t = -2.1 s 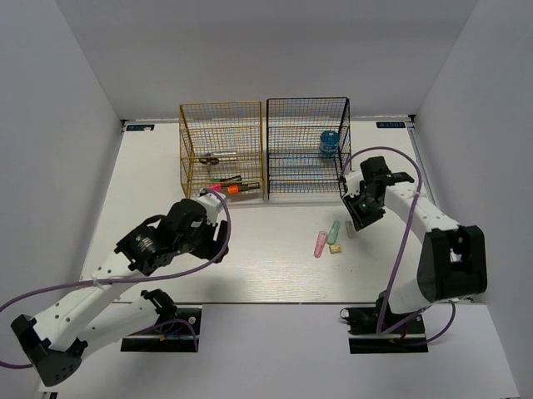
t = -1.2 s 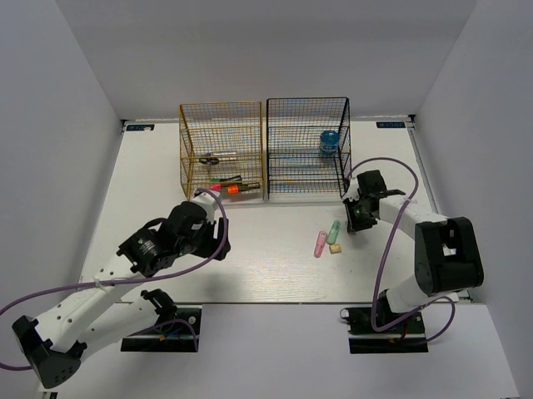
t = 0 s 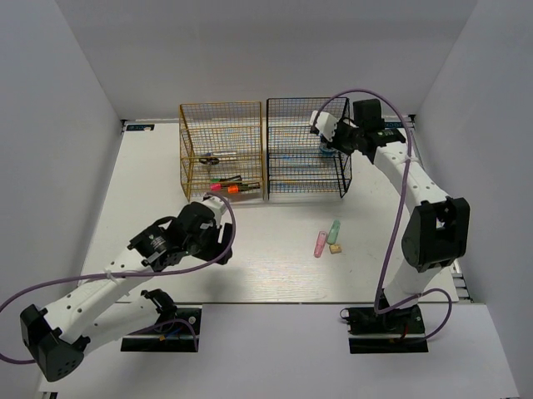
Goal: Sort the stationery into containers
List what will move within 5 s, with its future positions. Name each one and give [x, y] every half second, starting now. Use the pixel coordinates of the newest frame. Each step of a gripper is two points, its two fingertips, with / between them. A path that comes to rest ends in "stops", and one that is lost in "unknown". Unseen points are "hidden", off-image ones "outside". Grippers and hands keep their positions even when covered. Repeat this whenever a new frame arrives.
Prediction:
robot's left gripper: [210, 246]/[231, 253] [211, 247]/[231, 254] [210, 247]/[231, 254] [211, 249]/[231, 256] [212, 249]/[232, 256] [211, 250]/[232, 257] [211, 250]/[232, 257] [223, 257]/[227, 259] [256, 263]/[267, 271] [260, 264]/[272, 273] [263, 264]/[274, 271]
robot's right gripper: [333, 143]/[333, 140] [333, 143]/[339, 127] [332, 195]/[332, 194] [337, 257]/[340, 241] [342, 253]/[340, 236] [341, 249]/[338, 237] [338, 254]/[336, 241] [335, 249]/[335, 249] [331, 156]/[332, 152] [327, 134]/[328, 131] [326, 142]/[330, 130]

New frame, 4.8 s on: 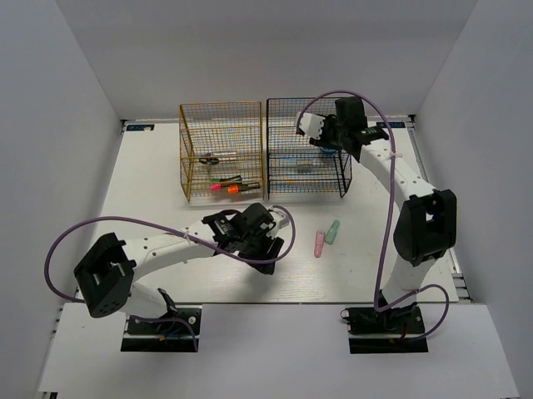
pink translucent tube: [319, 244] [319, 244] [319, 244] [317, 243] [316, 243] [307, 237] [293, 184] hidden [306, 185] [313, 185] [313, 185]
robot's left gripper: [261, 264]/[273, 272] [292, 252]/[295, 253] [311, 237]/[329, 246] [308, 237]/[323, 243] [311, 241]/[318, 243] [306, 234]/[313, 238] [302, 173]/[305, 180] [301, 165]/[303, 172] [296, 158]/[300, 171] [251, 194]/[273, 211] [202, 243]/[226, 256]
robot's right gripper: [327, 139]/[330, 128] [343, 136]/[343, 136] [364, 188]/[384, 184] [366, 196]/[385, 194] [370, 195]/[389, 195] [362, 208]/[367, 207] [347, 226]/[347, 226] [343, 236]/[343, 235] [343, 239]/[346, 232] [351, 232]/[348, 222] [340, 243]/[330, 227]

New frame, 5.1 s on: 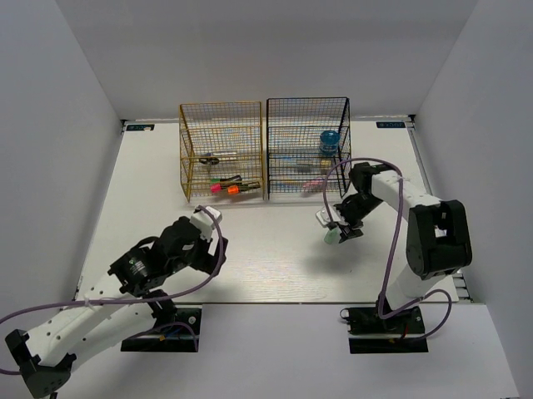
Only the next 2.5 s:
robot's left gripper: [200, 243]/[224, 257] [196, 251]/[220, 264] [194, 254]/[218, 266] [193, 254]/[217, 266] [194, 255]/[218, 267] [197, 257]/[216, 266]
robot's right gripper: [339, 242]/[328, 227] [336, 236]/[326, 224] [334, 236]/[330, 233] [326, 218]/[323, 213] [324, 169]/[324, 163] [322, 168]/[323, 161]

